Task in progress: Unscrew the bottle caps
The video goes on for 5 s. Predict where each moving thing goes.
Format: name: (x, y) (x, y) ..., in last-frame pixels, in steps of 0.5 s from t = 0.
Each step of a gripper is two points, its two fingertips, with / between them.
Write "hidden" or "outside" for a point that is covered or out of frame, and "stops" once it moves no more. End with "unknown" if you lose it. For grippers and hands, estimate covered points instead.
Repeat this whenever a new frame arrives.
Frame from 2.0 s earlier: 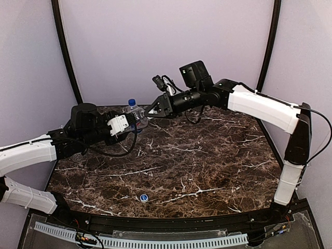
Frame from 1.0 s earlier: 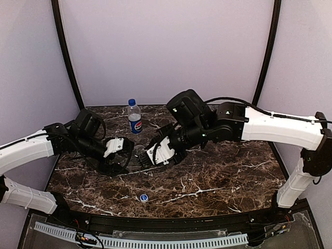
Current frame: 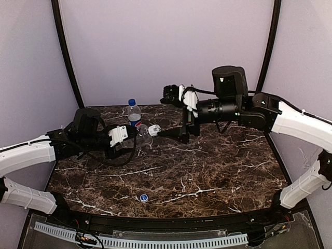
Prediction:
clear plastic bottle: (130, 139) (127, 129) (127, 126) (127, 127) (127, 151) (127, 157) (125, 140) (116, 127) stops
white bottle cap: (154, 130) (150, 116) (149, 111) (149, 113) (152, 146) hidden (162, 123) hidden hidden hidden hidden
robot's left gripper: (130, 134)/(133, 150) (122, 117)/(130, 130) (122, 115)/(129, 129) (125, 119)/(131, 134) (132, 156)/(130, 171) (129, 160)/(127, 175) (118, 127)/(125, 138) (119, 124)/(125, 135) (119, 127)/(125, 139) stops
robot's right gripper: (158, 133)/(162, 102) (148, 107)/(159, 106) (145, 112)/(152, 112) (146, 118)/(150, 116) (155, 165)/(151, 156) (158, 143)/(155, 135) (164, 163)/(164, 155) (170, 200)/(170, 194) (164, 199)/(163, 193) (163, 203)/(163, 197) (157, 205)/(158, 184)

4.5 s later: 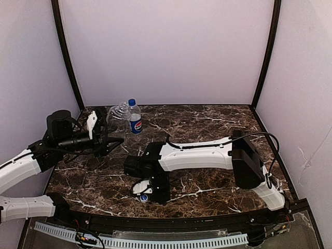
clear plastic bottle: (114, 127) (114, 127) (114, 126) (114, 123) (117, 128) (123, 145) (126, 146) (115, 135) (98, 139) (96, 145) (96, 148)
robot's left gripper: (117, 128)/(123, 140) (117, 128)/(123, 140) (120, 127)/(123, 141) (121, 124)/(122, 138) (119, 120)/(123, 142) (118, 118)/(120, 132) (120, 125)/(121, 131) (113, 115)/(116, 119) (90, 118)/(94, 119) (89, 126)/(93, 126) (87, 129)/(94, 130)
robot's right gripper: (163, 203)/(163, 196) (156, 203)/(157, 182) (132, 127)/(140, 101) (112, 127)/(115, 113) (118, 128)/(121, 116) (124, 151)/(127, 138) (124, 150)/(126, 137) (123, 151)/(131, 127) (128, 148)/(138, 124) stops

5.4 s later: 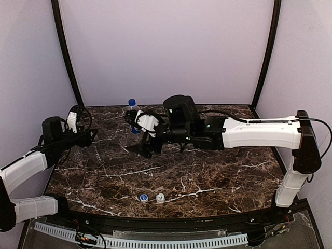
Pepsi bottle: (135, 118) (135, 118) (135, 118) (135, 118) (133, 118) (123, 124) (118, 122) (114, 119) (112, 120) (112, 121) (113, 129)
solid blue bottle cap: (132, 102) (132, 102) (132, 102) (131, 103) (131, 97) (124, 95) (122, 93) (123, 93) (129, 99) (133, 101) (134, 109)
robot's left gripper: (84, 127)/(97, 131) (79, 103)/(94, 111) (85, 116)/(97, 127) (86, 118)/(97, 129) (92, 124)/(103, 137) (113, 120)/(119, 137) (121, 121)/(125, 136) (119, 119)/(123, 127) (115, 113)/(120, 122) (115, 114)/(120, 122) (118, 121)/(122, 130)
robot's right gripper: (129, 147)/(137, 122) (132, 103)/(148, 90) (125, 108)/(138, 96) (129, 105)/(133, 102) (127, 106)/(131, 102) (116, 97)/(120, 92) (117, 99)/(120, 94) (117, 101)/(128, 91) (128, 90)/(144, 86) (130, 102)/(137, 100) (131, 109)/(135, 105)

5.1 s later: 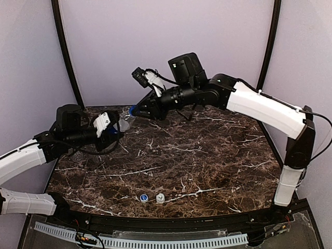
Pepsi bottle: (114, 131) (120, 163) (119, 158) (119, 147) (118, 133) (117, 122) (118, 131) (118, 153) (117, 158) (117, 139) (117, 127)
solid blue bottle cap: (134, 110) (140, 147) hidden hidden hidden (139, 102) (141, 113) hidden hidden hidden (138, 106)
robot's left gripper: (120, 126)/(124, 135) (129, 162)/(128, 170) (131, 163)/(129, 171) (130, 131)/(132, 139) (122, 115)/(127, 122) (122, 115)/(126, 122) (122, 117)/(126, 124) (131, 159)/(130, 167) (130, 167)/(129, 173) (128, 134)/(131, 140) (124, 122)/(127, 128)
robot's right gripper: (132, 114)/(135, 109) (142, 152)/(139, 144) (148, 158)/(141, 143) (146, 121)/(154, 95) (132, 96)/(144, 92) (135, 101)/(143, 99) (135, 105)/(139, 103) (144, 154)/(141, 146) (148, 164)/(139, 151) (147, 115)/(156, 87) (132, 112)/(142, 107)

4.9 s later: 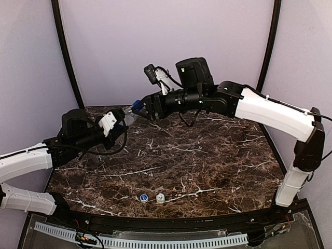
Pepsi bottle: (117, 127) (117, 127) (117, 129) (118, 152) (118, 166) (118, 150) (118, 134) (118, 133) (118, 134) (118, 145) (119, 157)
solid blue bottle cap: (137, 106) (138, 107) (139, 109) (140, 140) (142, 158) (140, 136) (139, 114) (139, 113) (140, 115) (141, 130) (143, 146)
robot's left gripper: (124, 122)/(128, 128) (124, 122)/(128, 127) (124, 124)/(128, 129) (132, 163)/(131, 169) (130, 169)/(130, 174) (131, 146)/(132, 150) (126, 128)/(128, 132) (126, 128)/(128, 132) (126, 129)/(128, 132) (130, 172)/(130, 176) (130, 174)/(129, 178)
robot's right gripper: (133, 110)/(146, 104) (133, 108)/(140, 105) (133, 109)/(137, 108) (142, 160)/(139, 152) (151, 170)/(138, 155) (143, 138)/(148, 105) (132, 112)/(145, 105) (136, 113)/(141, 110) (136, 115)/(141, 112) (144, 166)/(141, 157) (147, 169)/(137, 155)

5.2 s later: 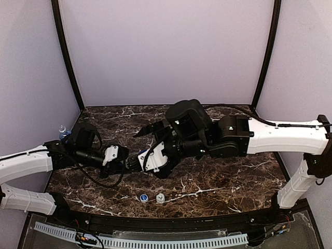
Pepsi bottle: (119, 163) (120, 148) (119, 139) (119, 142) (121, 159) (121, 161) (125, 139) (125, 133) stops
solid blue bottle cap: (143, 154) (143, 133) (140, 121) (142, 125) (143, 149) (151, 165) (171, 171) hidden hidden (177, 199) (177, 199)
robot's left gripper: (132, 166)/(131, 171) (129, 138)/(131, 142) (128, 134)/(130, 138) (127, 135)/(129, 139) (132, 161)/(132, 164) (130, 164)/(130, 168) (129, 136)/(131, 139) (128, 134)/(130, 137) (128, 133)/(130, 136) (131, 133)/(132, 136) (132, 133)/(132, 137)
robot's right gripper: (146, 167)/(136, 136) (136, 116)/(149, 96) (135, 118)/(149, 110) (138, 121)/(142, 118) (145, 159)/(144, 151) (152, 153)/(151, 145) (178, 202)/(178, 197) (177, 205)/(177, 199) (177, 204)/(178, 185) (135, 130)/(146, 106) (122, 126)/(127, 113)

